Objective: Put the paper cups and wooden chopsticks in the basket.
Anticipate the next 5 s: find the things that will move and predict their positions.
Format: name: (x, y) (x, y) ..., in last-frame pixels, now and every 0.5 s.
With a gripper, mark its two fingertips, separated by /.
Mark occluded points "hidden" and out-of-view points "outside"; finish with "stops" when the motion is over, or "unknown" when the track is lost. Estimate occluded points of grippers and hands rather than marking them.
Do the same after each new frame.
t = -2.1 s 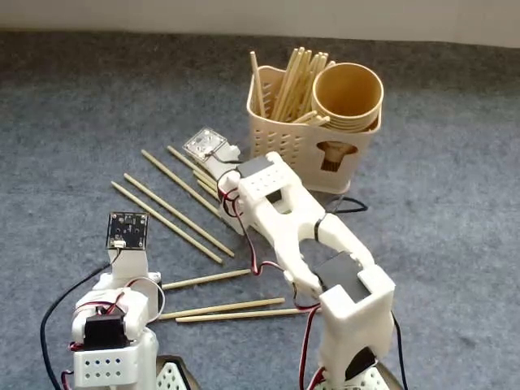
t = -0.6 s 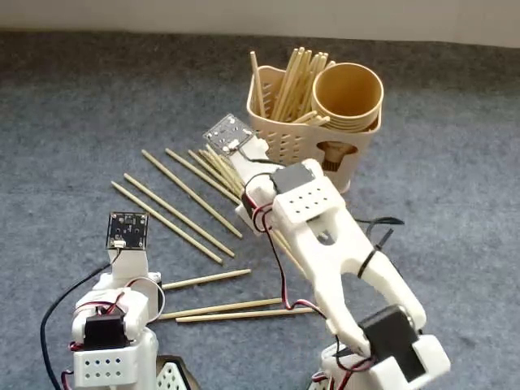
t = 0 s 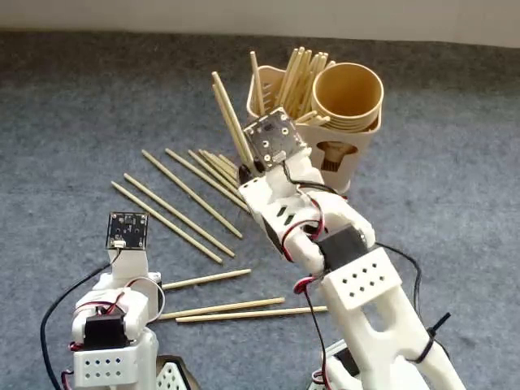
beige plastic basket: (314, 129) (314, 129) (314, 129) (314, 129) (314, 129) (313, 134) (314, 143) (314, 143) (313, 138) (313, 131) (314, 130)
stack of paper cups: (347, 100) (347, 100) (347, 100) (347, 100) (347, 100) (347, 114) (349, 133) (349, 132) (348, 119) (347, 102) (347, 99)
wooden chopstick: (250, 158) (249, 94) (267, 87) (285, 79) (294, 93) (288, 118) (286, 132) (287, 134) (287, 128) (289, 116) (289, 114)
wooden chopstick: (248, 168) (246, 106) (265, 99) (283, 92) (291, 104) (283, 124) (282, 135) (282, 137) (282, 131) (284, 119) (284, 116)
left gripper: (136, 294)/(146, 294) (136, 294)/(146, 294) (136, 294)/(146, 294) (136, 294)/(146, 294) (136, 294)/(146, 294) (136, 294)/(146, 294) (136, 294)/(146, 294) (136, 294)/(146, 294) (136, 294)/(146, 294) (136, 294)/(146, 294) (130, 268)/(138, 269)
right gripper: (243, 169)/(257, 163) (239, 106)/(255, 99) (256, 86)/(275, 79) (273, 66)/(296, 58) (285, 72)/(307, 63) (292, 126)/(313, 118) (299, 163)/(319, 156) (301, 163)/(322, 154) (301, 146)/(323, 138) (310, 125)/(333, 116) (320, 149)/(343, 142)

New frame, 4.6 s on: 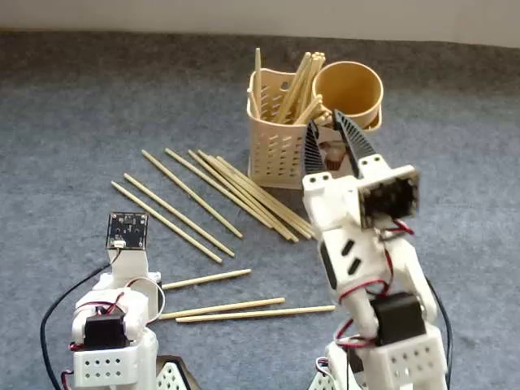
wooden chopstick: (173, 285) (173, 285) (173, 285) (173, 285) (173, 285) (173, 284) (174, 277) (176, 268) hidden (208, 98) (238, 57)
left gripper: (136, 294)/(146, 294) (128, 261)/(136, 262) (120, 228)/(126, 231) (140, 234)/(146, 244) (167, 250)/(174, 269) (185, 265)/(190, 283) (187, 267)/(189, 275) (181, 236)/(185, 242) (180, 168)/(186, 173) (204, 88)/(213, 92) (233, 43)/(245, 46)
right gripper: (311, 121)/(336, 111) (323, 157)/(345, 150) (334, 192)/(354, 189) (337, 200)/(356, 198) (338, 202)/(357, 200) (338, 203)/(357, 201) (338, 203)/(357, 201) (338, 203)/(357, 201) (338, 204)/(357, 202) stops

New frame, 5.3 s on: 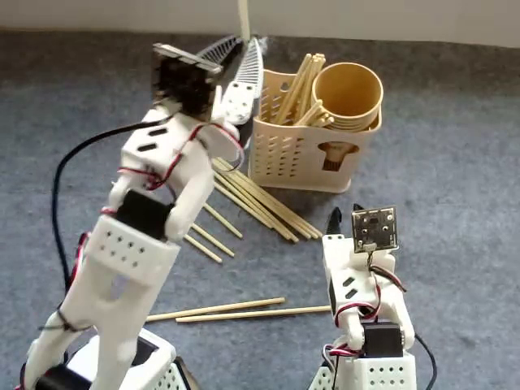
wooden chopstick: (248, 54) (252, 75) (257, 96) (261, 118) stops
wooden chopstick: (167, 222) (167, 222) (167, 222) (167, 222) (167, 222) (167, 222) (167, 221) (167, 223) (162, 234) (157, 246) (154, 253)
left gripper: (240, 38)/(253, 40) (223, 73)/(238, 81) (206, 108)/(222, 122) (188, 143)/(206, 163) (172, 192)/(179, 217) (175, 209)/(178, 236) (180, 214)/(183, 240) (182, 219)/(185, 241) (181, 229)/(184, 246) (181, 240)/(183, 251) (176, 240)/(178, 248)
right gripper: (337, 207)/(355, 205) (337, 208)/(355, 205) (337, 208)/(355, 205) (336, 209)/(354, 206) (336, 209)/(354, 206) (336, 209)/(354, 206) (336, 209)/(354, 206) (336, 212)/(354, 209) (333, 230)/(350, 227) (329, 247)/(347, 245) (328, 262)/(344, 260)

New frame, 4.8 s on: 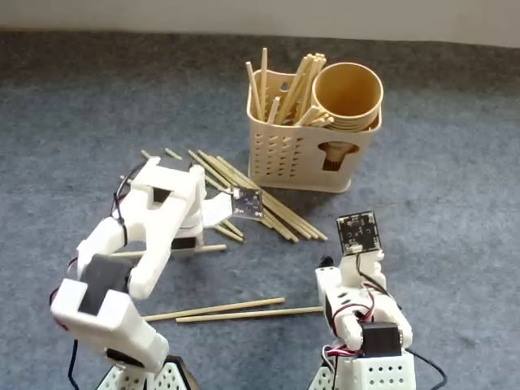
wooden chopstick: (154, 253) hidden hidden hidden (210, 101) (241, 52) (261, 38) (256, 59) (258, 81) (261, 103) (262, 111)
left gripper: (180, 246)/(182, 254) (169, 232)/(171, 240) (169, 197)/(173, 204) (187, 132)/(197, 138) (206, 67)/(220, 71) (233, 20)/(250, 25) (253, 0)/(267, 1) (231, 15)/(245, 16) (202, 53)/(223, 58) (173, 91)/(200, 99) (135, 137)/(160, 152)
right gripper: (327, 258)/(344, 256) (328, 268)/(344, 267) (328, 275)/(344, 273) stops

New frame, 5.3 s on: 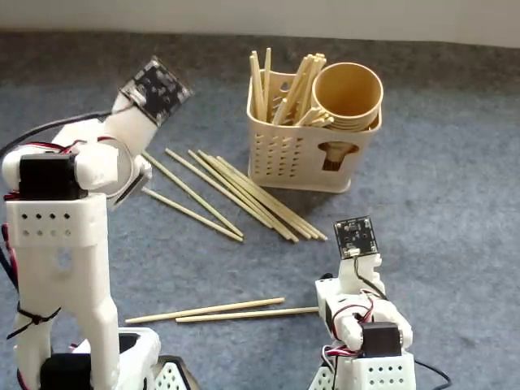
wooden chopstick: (181, 209) (181, 209) (181, 209) (181, 209) (182, 208) (182, 215) (178, 235) (175, 249) hidden hidden hidden
left gripper: (110, 168)/(130, 188) (118, 198)/(127, 222) (140, 205)/(144, 230) (168, 204)/(169, 230) (187, 196)/(185, 222) (193, 204)/(191, 223) (191, 232)/(189, 240) (190, 240)/(189, 248) (195, 227)/(196, 235) (201, 214)/(202, 222) (210, 171)/(214, 178)

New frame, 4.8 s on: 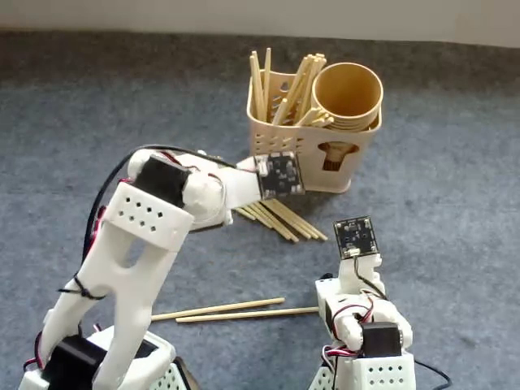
wooden chopstick: hidden (234, 80) hidden hidden (274, 54) hidden (265, 110) stops
left gripper: (204, 206)/(206, 214) (220, 117)/(226, 123) (238, 32)/(248, 35) (255, 2)/(265, 3) (269, 6)/(280, 7) (260, 31)/(285, 37) (234, 80)/(261, 89) (217, 133)/(243, 147) (199, 180)/(219, 201) (188, 202)/(207, 223) (190, 230)/(205, 251)

